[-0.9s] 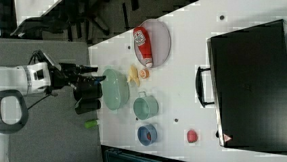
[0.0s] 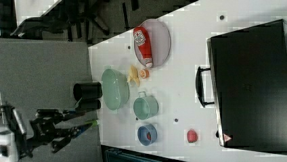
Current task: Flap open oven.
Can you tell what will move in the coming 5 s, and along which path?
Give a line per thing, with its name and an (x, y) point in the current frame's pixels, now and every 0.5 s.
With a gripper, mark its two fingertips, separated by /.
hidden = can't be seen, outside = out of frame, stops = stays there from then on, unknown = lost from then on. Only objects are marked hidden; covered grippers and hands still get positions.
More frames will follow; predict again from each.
blue oven door with black handle: (218, 85) (218, 85) (218, 85) (218, 85) (218, 85) (218, 85) (218, 85) (217, 85) (215, 85) (211, 85) (207, 85)
robot gripper: (85, 113)/(93, 124) (102, 107)/(108, 115) (118, 102)/(122, 106) (146, 98)/(151, 101) (176, 95)/(180, 97) (191, 94)/(192, 95) (206, 92)/(205, 94) (211, 91)/(209, 92) (207, 89)/(206, 90) (200, 88)/(200, 89) (191, 88)/(193, 89)

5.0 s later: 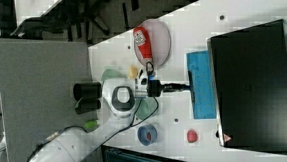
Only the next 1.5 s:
robot gripper: (191, 88)/(192, 89) (192, 89)/(194, 89) (183, 85)/(185, 86) (166, 78)/(168, 79)

